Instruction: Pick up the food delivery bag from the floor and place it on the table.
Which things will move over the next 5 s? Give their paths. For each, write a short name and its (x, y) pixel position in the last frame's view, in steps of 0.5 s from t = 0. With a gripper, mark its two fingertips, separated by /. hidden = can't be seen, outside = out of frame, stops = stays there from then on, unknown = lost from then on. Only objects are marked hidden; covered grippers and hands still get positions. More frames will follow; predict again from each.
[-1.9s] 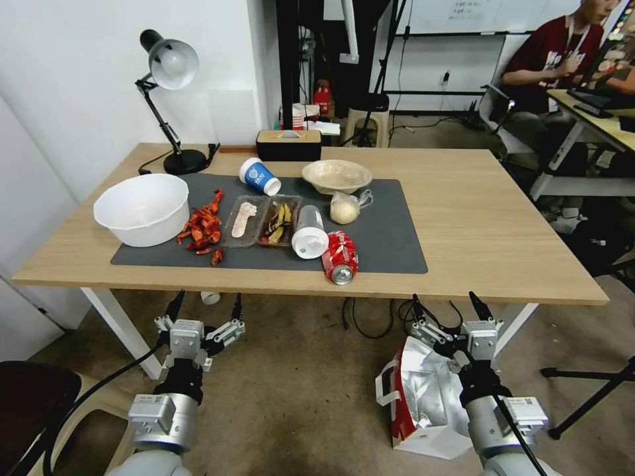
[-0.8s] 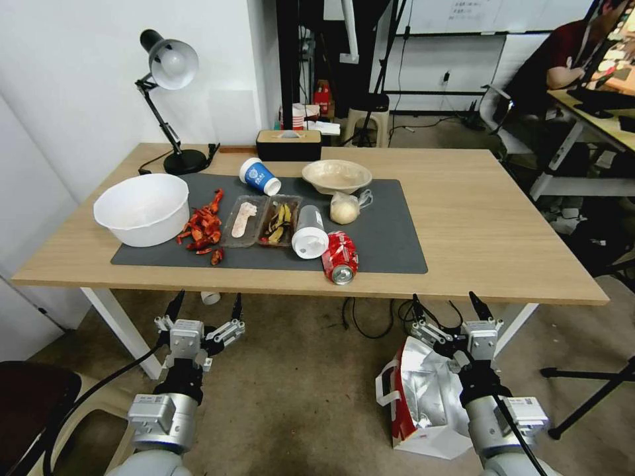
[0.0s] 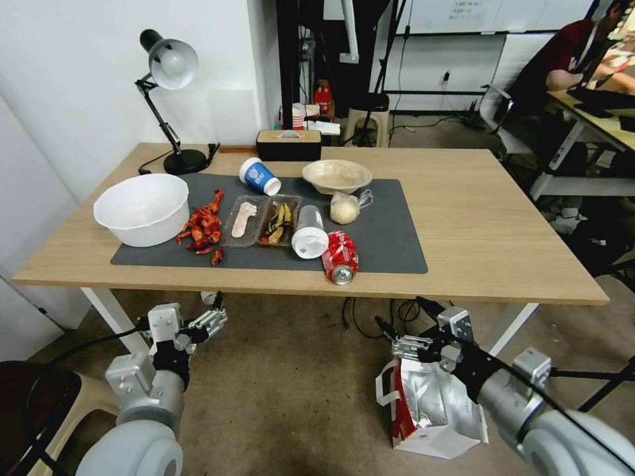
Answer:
robot's right gripper: (420, 297)/(379, 316) (415, 295)/(377, 314) (427, 292)/(386, 308) (443, 278)/(401, 291) stops

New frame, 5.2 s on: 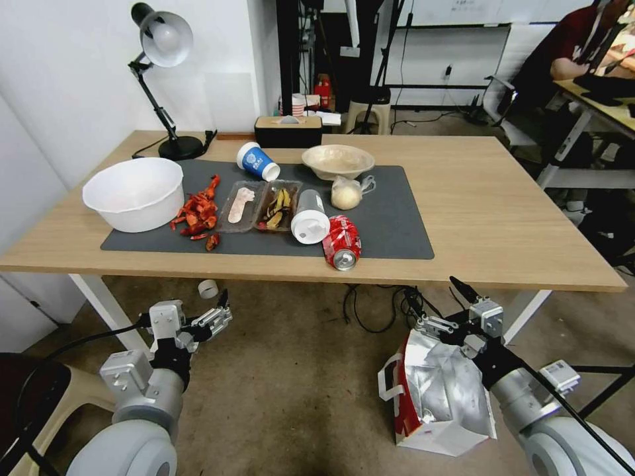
red and white food delivery bag: (440, 394) (441, 392) (442, 391) (443, 390) (443, 390) (444, 389) (445, 388) (446, 387) stops
robot's right gripper: (450, 278)/(405, 292) (451, 278)/(407, 292) (452, 281)/(407, 294) (456, 287)/(411, 297) stops

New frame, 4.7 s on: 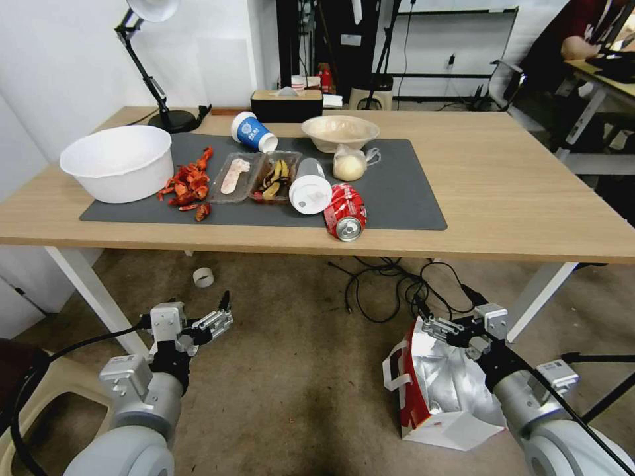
red and white food delivery bag: (449, 384) (449, 383) (450, 381) (451, 381) (451, 380) (452, 378) (453, 376) (454, 375) stops

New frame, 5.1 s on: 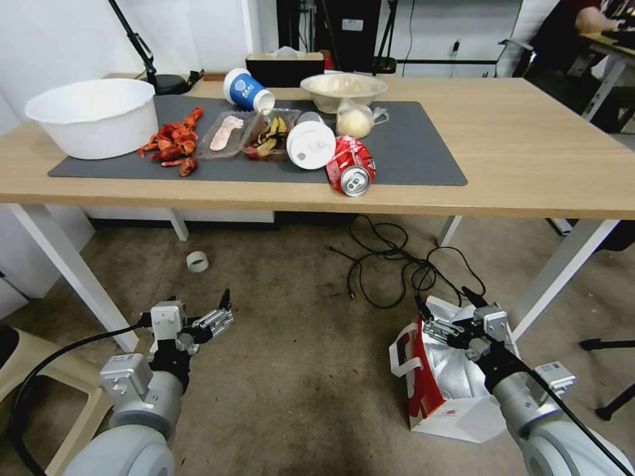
red and white food delivery bag: (457, 371) (458, 369) (460, 367) (462, 366) (463, 364) (464, 362) (466, 360) (468, 358) (470, 356) stops

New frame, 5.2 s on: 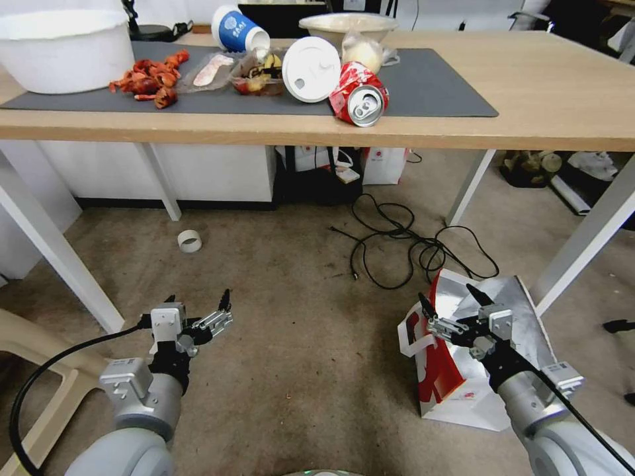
red and white food delivery bag: (473, 353) (474, 353) (474, 353) (474, 353) (474, 353) (475, 353) (475, 353) (475, 353) (427, 327) (419, 375) (445, 391)
robot's left gripper: (175, 295)/(227, 289) (173, 294)/(227, 290) (172, 294)/(227, 290) (169, 293)/(224, 288) (170, 293)/(225, 288) (167, 293)/(223, 288) (162, 289)/(218, 284) (159, 289)/(216, 283) (152, 292)/(209, 284) (146, 291)/(202, 280) (148, 289)/(204, 278)
robot's right gripper: (467, 283)/(420, 293) (517, 275)/(466, 283) (587, 291)/(530, 294) (572, 298)/(522, 302) (560, 305)/(514, 311) (551, 315)/(508, 320) (532, 320)/(514, 322) (520, 320)/(520, 320) (436, 268)/(436, 268) (418, 294)/(418, 294) (434, 315)/(434, 315)

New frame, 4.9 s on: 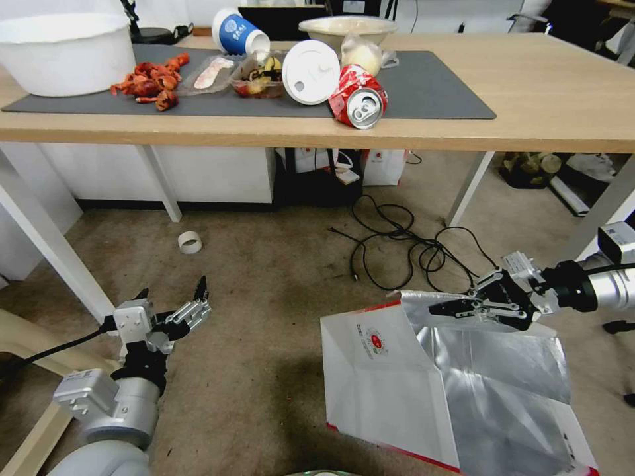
red and white food delivery bag: (446, 389) (442, 399) (439, 397) (440, 399) (441, 400) (442, 402) (442, 403) stops
robot's right gripper: (434, 313)/(434, 313) (433, 320)/(434, 321) (433, 322)/(433, 323) (433, 326)/(433, 326) (433, 327)/(433, 327) (433, 329)/(433, 329) stops

